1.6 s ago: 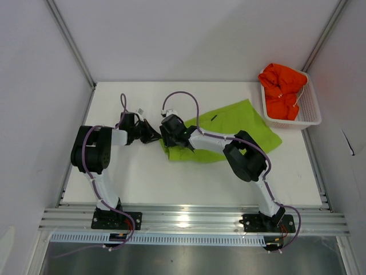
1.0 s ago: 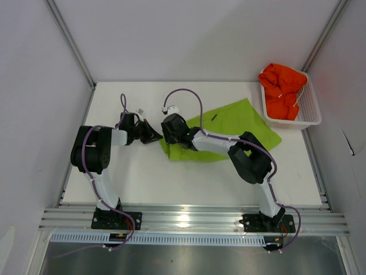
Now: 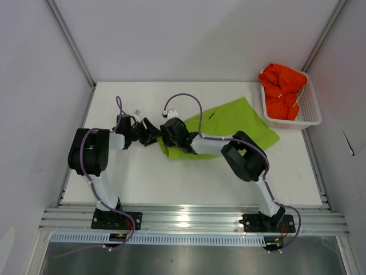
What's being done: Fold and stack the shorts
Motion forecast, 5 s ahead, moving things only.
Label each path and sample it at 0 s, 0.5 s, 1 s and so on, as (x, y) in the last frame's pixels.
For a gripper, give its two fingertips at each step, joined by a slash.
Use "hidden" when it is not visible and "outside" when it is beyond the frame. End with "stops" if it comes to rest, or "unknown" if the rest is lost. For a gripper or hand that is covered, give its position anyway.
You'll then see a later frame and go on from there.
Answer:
robot's left gripper: (160, 140)/(165, 134) (156, 143)/(160, 138) (153, 141)/(156, 132) (152, 143)/(156, 132) (155, 140)/(161, 131) (157, 138)/(158, 137) (161, 139)/(161, 138) (161, 138)/(162, 138) (161, 135)/(161, 135) (160, 133)/(161, 133) (160, 132)/(160, 132)
robot's right gripper: (164, 140)/(170, 138) (162, 141)/(168, 139) (162, 141)/(167, 139) (159, 142)/(167, 140) (157, 145)/(165, 141) (154, 148)/(166, 142) (167, 149)/(172, 148) (165, 153)/(172, 150) (170, 161)/(171, 161) (168, 161)/(169, 161) (177, 159)/(177, 159)

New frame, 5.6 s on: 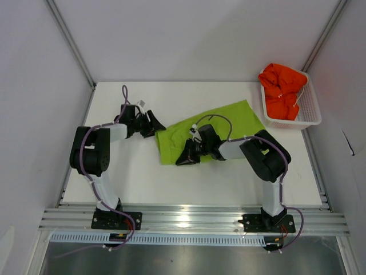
lime green shorts: (219, 136) (219, 136) (218, 135) (218, 136) (217, 138) (211, 139) (207, 139) (207, 139) (207, 138) (207, 137) (208, 134)
robot's left gripper: (158, 133)/(165, 129) (155, 137)/(164, 131) (158, 144)/(168, 137) (162, 141)/(169, 137) (165, 139)/(165, 139) (158, 140)/(158, 140) (152, 141)/(152, 141) stops
robot's right gripper: (176, 163)/(177, 164) (173, 145)/(175, 145) (181, 146)/(182, 146) (179, 146)/(180, 146) (177, 146)/(178, 146) (198, 126)/(205, 128) (230, 108)/(241, 113) (230, 105)/(239, 111) (231, 108)/(238, 112) (235, 109)/(235, 109) (239, 100)/(239, 100)

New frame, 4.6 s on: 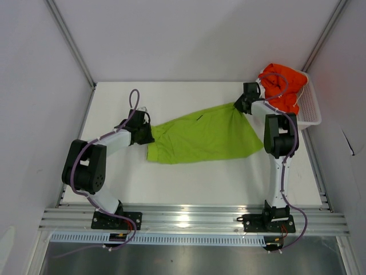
lime green shorts: (208, 137) (208, 133) (206, 133) (201, 126) (197, 124) (197, 124) (198, 124) (198, 124) (198, 131) (196, 140) (194, 150)
robot's left gripper: (153, 141)/(153, 141) (153, 141)/(153, 141) (151, 139)/(151, 139) (150, 122)/(150, 122) (148, 118)/(148, 118) (148, 119)/(148, 119) (147, 120)/(147, 120) (147, 121)/(147, 121) (148, 117)/(148, 117) (149, 120)/(149, 120) (154, 115)/(154, 115)
robot's right gripper: (237, 107)/(237, 107) (234, 94)/(241, 101) (238, 99)/(249, 105) (247, 135)/(257, 140) (245, 137)/(255, 141) (247, 134)/(247, 134) (248, 138)/(254, 141) (233, 120)/(234, 120) (206, 131)/(206, 131) (203, 155)/(203, 155) (196, 169)/(196, 169)

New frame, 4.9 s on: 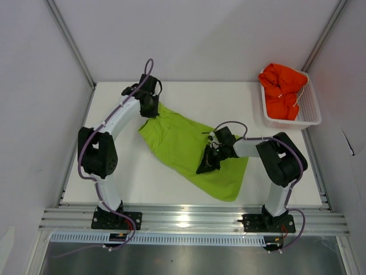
lime green shorts: (194, 151) (192, 147) (189, 142) (188, 144) (190, 145) (198, 143) (200, 143) (197, 143) (185, 145) (185, 151) (188, 154)
robot's left gripper: (154, 117)/(154, 117) (153, 114)/(153, 114) (158, 108)/(158, 108) (172, 118)/(172, 118) (172, 116)/(172, 116) (170, 114)/(170, 114) (171, 113)/(171, 113) (170, 113)/(170, 113) (165, 109)/(165, 109) (178, 123)/(178, 123) (190, 134)/(190, 134)
robot's right gripper: (197, 172)/(197, 172) (179, 162)/(179, 162) (170, 158)/(170, 158) (157, 158)/(157, 158) (165, 151)/(170, 156) (200, 134)/(204, 137) (234, 146)/(242, 149) (229, 158)/(237, 160) (205, 168)/(212, 169) (197, 168)/(204, 169) (201, 169)/(207, 170)

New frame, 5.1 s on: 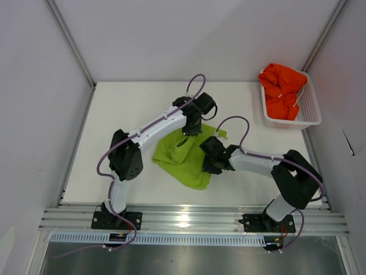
lime green shorts: (189, 154) (194, 155) (196, 154) (196, 154) (196, 153) (195, 153) (193, 154) (192, 153) (192, 153) (192, 153) (190, 150)
robot's left gripper: (191, 135)/(191, 135) (198, 140)/(202, 140) (196, 134)/(216, 135) (177, 145)/(195, 145) (192, 147)/(199, 148) (194, 168)/(196, 169) (188, 164)/(203, 166) (159, 148)/(176, 144) (147, 154)/(165, 150) (139, 154)/(158, 149) (131, 154)/(150, 149)
robot's right gripper: (204, 170)/(209, 171) (215, 169)/(220, 171) (220, 160)/(233, 167) (218, 149)/(221, 151) (201, 139)/(201, 139) (199, 137)/(199, 137) (194, 127)/(195, 128) (204, 142)/(215, 155) (191, 178)/(201, 193) (184, 171)/(192, 186) (182, 170)/(183, 174)

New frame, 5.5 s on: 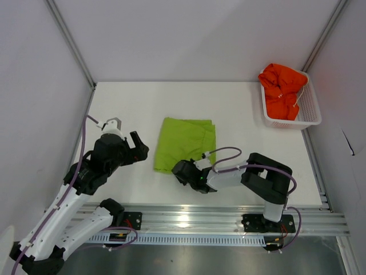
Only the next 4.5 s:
lime green shorts: (186, 148) (163, 161) (161, 160) (160, 156) (160, 156) (159, 154) (142, 160) (117, 169) (111, 169) (112, 168)
robot's left gripper: (127, 152)/(147, 148) (126, 151)/(146, 146) (128, 151)/(148, 146) (127, 151)/(147, 147) (126, 151)/(147, 147) (126, 151)/(146, 147) (116, 145)/(137, 139) (109, 144)/(131, 138) (109, 144)/(131, 139) (112, 144)/(134, 139)
robot's right gripper: (174, 170)/(174, 170) (176, 193)/(176, 193) (180, 167)/(189, 169) (180, 159)/(195, 163) (176, 155)/(183, 157) (186, 150)/(186, 150) (164, 155)/(164, 155) (139, 163)/(139, 163) (125, 163)/(135, 162) (168, 125)/(184, 125)

